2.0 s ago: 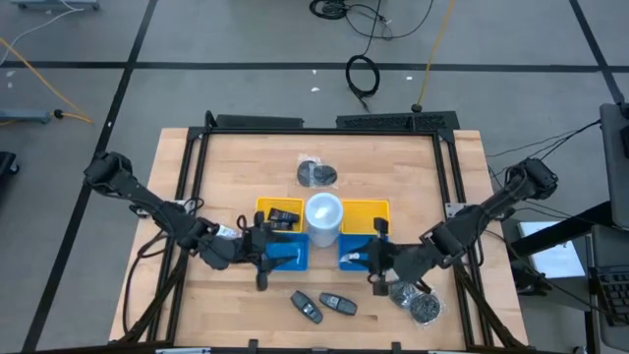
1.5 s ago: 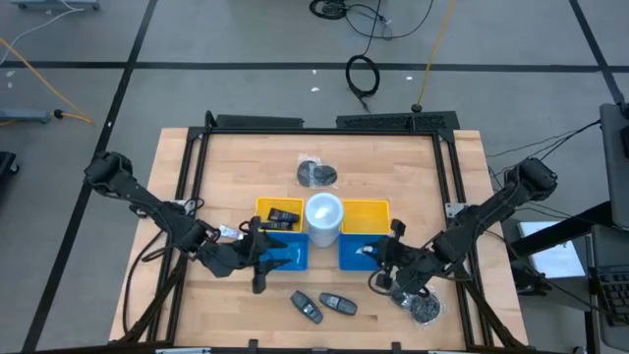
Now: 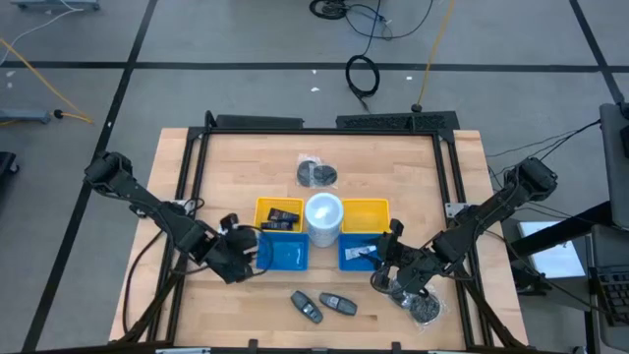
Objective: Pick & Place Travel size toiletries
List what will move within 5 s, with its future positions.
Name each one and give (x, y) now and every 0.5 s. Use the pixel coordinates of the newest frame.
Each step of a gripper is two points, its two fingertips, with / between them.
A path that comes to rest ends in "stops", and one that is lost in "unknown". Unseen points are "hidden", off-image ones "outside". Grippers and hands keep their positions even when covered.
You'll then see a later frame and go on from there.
robot's left gripper: (255, 240)/(258, 250) (240, 230)/(242, 241) (241, 227)/(243, 237) (239, 230)/(240, 240) (241, 233)/(241, 242) (240, 238)/(240, 240) (241, 233)/(241, 235) (243, 225)/(243, 228) (263, 214)/(264, 217) (294, 226)/(294, 229) (329, 248)/(329, 251)
robot's right gripper: (359, 252)/(362, 242) (359, 252)/(362, 242) (359, 254)/(362, 244) (359, 254)/(362, 244) (359, 254)/(362, 244) (359, 253)/(362, 244) (359, 253)/(362, 244) (359, 253)/(362, 244) (359, 253)/(362, 244) (354, 256)/(356, 246) (343, 250)/(345, 239)

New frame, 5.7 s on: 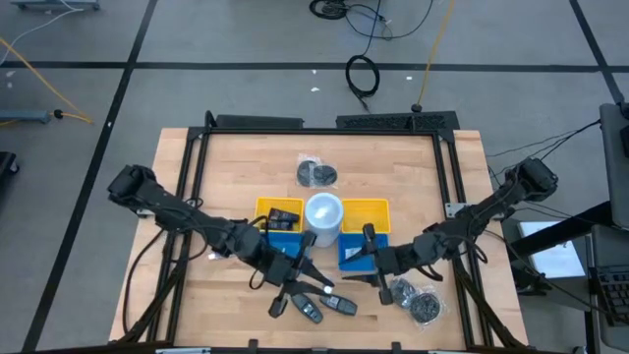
white toothpaste tube: (327, 290) (336, 287) (336, 288) (337, 288) (337, 289) (339, 288) (344, 280) (354, 273) (363, 259) (365, 253) (360, 261)
robot's left gripper: (334, 291)/(333, 294) (342, 289)/(340, 292) (342, 290)/(340, 293) (343, 285)/(339, 294) (342, 289)/(335, 305) (321, 308)/(316, 329) (302, 295)/(302, 311) (293, 280)/(294, 294) (278, 260)/(281, 273) (257, 248)/(261, 258) (244, 249)/(249, 259)
robot's right gripper: (341, 275)/(338, 262) (338, 283)/(334, 271) (337, 282)/(337, 281) (339, 285)/(339, 285) (339, 285)/(339, 285) (344, 285)/(344, 285) (354, 279)/(354, 279) (366, 272)/(366, 272) (375, 259)/(375, 259) (377, 253)/(377, 253) (375, 252)/(376, 248)

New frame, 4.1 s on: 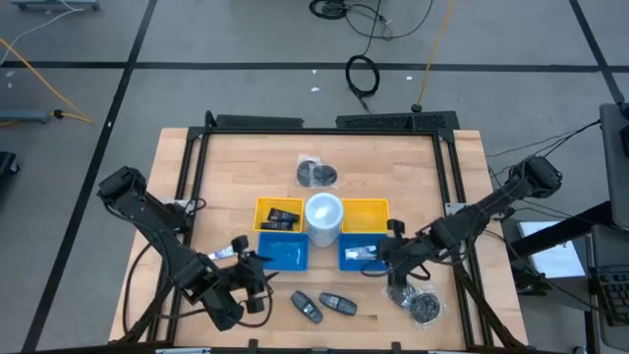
robot's left gripper: (275, 259)/(278, 271) (254, 248)/(259, 258) (238, 251)/(243, 261) (210, 253)/(215, 263) (207, 254)/(211, 263) (207, 253)/(211, 262) (208, 252)/(211, 261) (210, 253)/(214, 261) (214, 252)/(219, 260) (213, 258)/(214, 260) (214, 253)/(215, 255)
robot's right gripper: (376, 256)/(376, 256) (377, 253)/(377, 253) (374, 253)/(374, 248) (363, 260)/(363, 252) (364, 266)/(364, 258) stops

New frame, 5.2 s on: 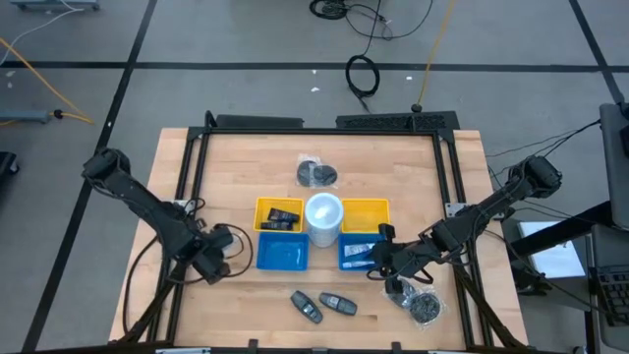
white toothpaste tube: (227, 249) (251, 250) (275, 254) (296, 268) (317, 279) (333, 280) (339, 276) (345, 275) stops
robot's left gripper: (217, 248)/(218, 250) (250, 247)/(250, 249) (277, 258)/(277, 261) (301, 272)/(301, 275) (325, 279)/(325, 282) (337, 281)/(337, 284) (337, 280)/(337, 282) (345, 277)/(345, 279) (345, 277)/(345, 280) (345, 273)/(345, 283) (340, 279)/(338, 297)
robot's right gripper: (365, 267)/(364, 259) (361, 269)/(360, 261) (352, 273)/(350, 265) (346, 275)/(344, 265) (346, 273)/(344, 262) (348, 275)/(345, 265) (350, 278)/(347, 268) (349, 278)/(346, 268) (349, 277)/(346, 270) stops

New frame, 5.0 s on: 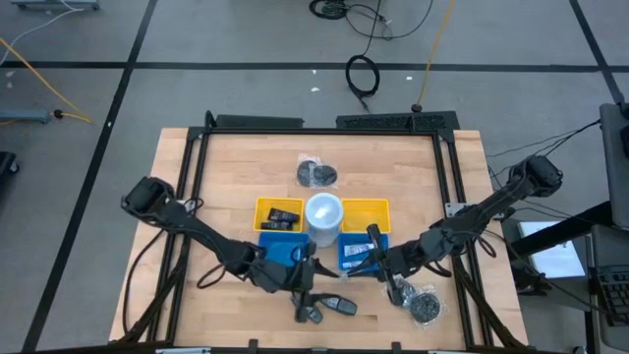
white toothpaste tube: (349, 274) (362, 256) (370, 250) (371, 249) (368, 249) (365, 258) stops
robot's left gripper: (340, 279)/(338, 297) (333, 281)/(331, 299) (330, 281)/(329, 298) (330, 281)/(329, 298) (330, 280)/(329, 298) (318, 296)/(314, 312) (309, 299)/(304, 314) (307, 286)/(301, 309) (304, 290)/(299, 309) stops
robot's right gripper: (348, 273)/(348, 273) (358, 254)/(358, 254) (364, 244)/(364, 244) (368, 243)/(368, 243) (367, 243)/(369, 237) (365, 267)/(364, 256) stops

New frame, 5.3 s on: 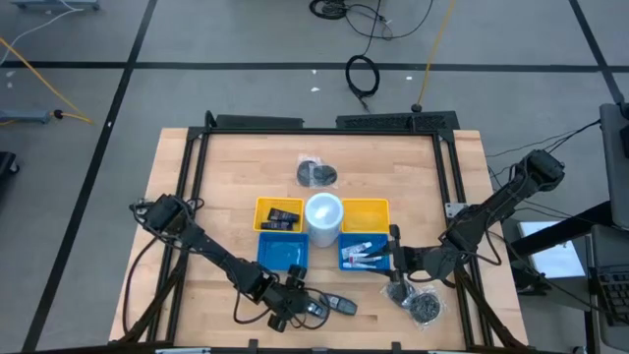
dark gray bottle: (311, 307) (313, 305) (318, 281) (324, 255) (327, 244) (331, 235) (340, 231) (345, 228) (349, 224) stops
robot's left gripper: (306, 295)/(302, 307) (306, 297)/(302, 310) (311, 268)/(311, 281) (318, 244)/(322, 257) (317, 235)/(323, 247) (321, 225)/(327, 237) (328, 221)/(333, 233) (335, 217)/(341, 228) (339, 211)/(345, 222) (338, 207)/(345, 219) (336, 206)/(343, 218)
robot's right gripper: (365, 269)/(365, 258) (365, 269)/(365, 258) (365, 269)/(364, 258) (363, 269)/(362, 258) (357, 256)/(355, 245) (355, 245)/(353, 234) (350, 234)/(349, 223) (347, 229)/(345, 219) (347, 228)/(345, 218) (344, 223)/(343, 214) (342, 221)/(342, 214)

